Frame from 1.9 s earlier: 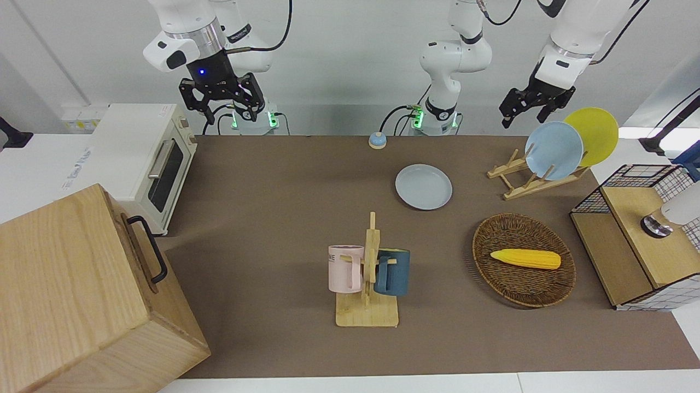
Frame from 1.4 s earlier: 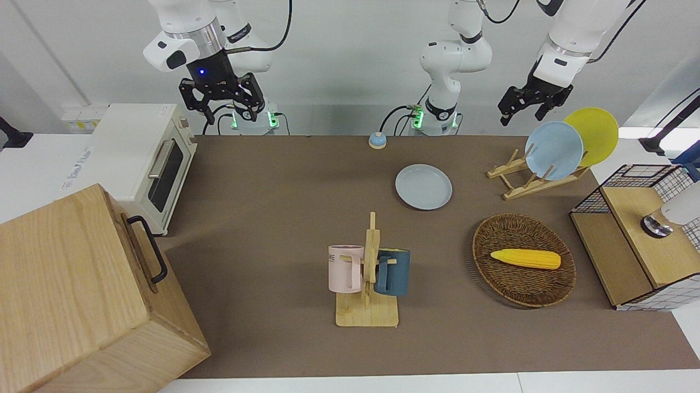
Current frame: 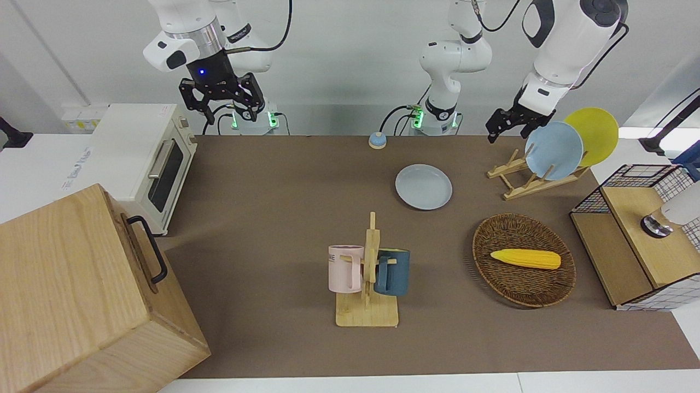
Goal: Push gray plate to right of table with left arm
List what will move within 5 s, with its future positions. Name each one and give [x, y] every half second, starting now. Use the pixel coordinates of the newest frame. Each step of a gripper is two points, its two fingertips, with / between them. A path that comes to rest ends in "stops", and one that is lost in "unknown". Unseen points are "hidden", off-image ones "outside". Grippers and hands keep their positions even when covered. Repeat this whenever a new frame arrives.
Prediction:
gray plate: [423, 187] [423, 187] [423, 187] [423, 187] [423, 187] [422, 187] [411, 187] [401, 187] [384, 186] [364, 186] [345, 186]
right gripper: [491, 142]/[524, 138] [477, 158]/[506, 154] [461, 169]/[487, 165] [443, 178]/[467, 172] [437, 181]/[455, 178] [442, 183]/[446, 182] [433, 183]/[436, 182] [423, 182]/[426, 181] [406, 182]/[409, 181] [385, 181]/[388, 180] [367, 180]/[369, 179]

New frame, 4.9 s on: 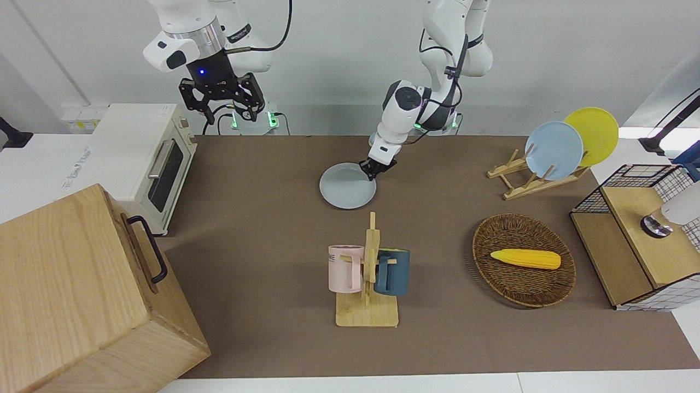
gray plate: [348, 186] [329, 187] [318, 187] [309, 187] stops
right gripper: [370, 180]/[372, 179] [351, 181]/[354, 180] [340, 181]/[343, 180] [331, 181]/[336, 180] [326, 180]/[343, 179] [336, 176]/[365, 175] [373, 175]/[402, 173] [409, 175]/[440, 172] [443, 174]/[475, 169] [468, 164]/[499, 159] [487, 148]/[519, 144]

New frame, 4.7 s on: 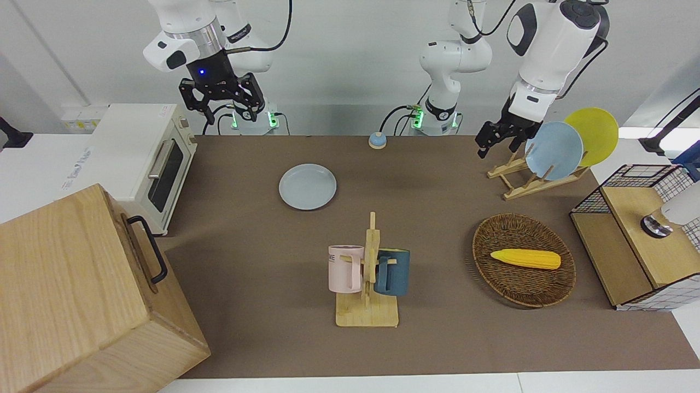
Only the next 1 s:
right gripper: [481, 157]/[513, 153] [491, 140]/[524, 135] [491, 139]/[523, 134]

